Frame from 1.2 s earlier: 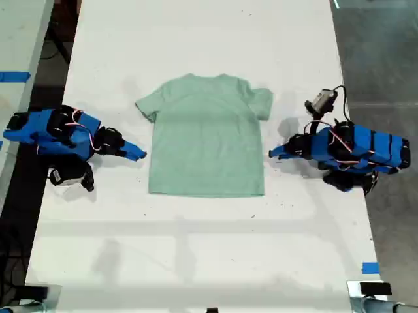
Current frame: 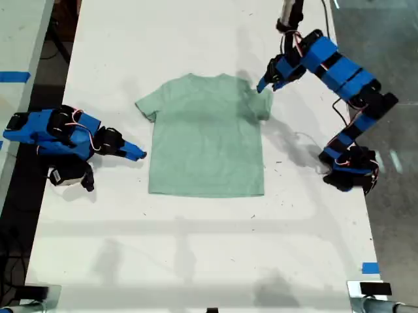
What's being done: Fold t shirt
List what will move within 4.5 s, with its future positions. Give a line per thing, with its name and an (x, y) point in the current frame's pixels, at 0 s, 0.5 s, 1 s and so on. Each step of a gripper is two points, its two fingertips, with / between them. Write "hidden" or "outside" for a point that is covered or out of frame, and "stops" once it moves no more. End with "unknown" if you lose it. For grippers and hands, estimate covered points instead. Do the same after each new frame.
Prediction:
light green t-shirt: (206, 134) (206, 134) (215, 129) (212, 131) (210, 134) stops
robot's right gripper: (273, 87)/(263, 86) (277, 95)/(266, 95) (270, 86)/(269, 86) (226, 105)/(223, 106) (236, 95)/(229, 96) (283, 135)/(283, 135) (282, 172)/(280, 172) stops

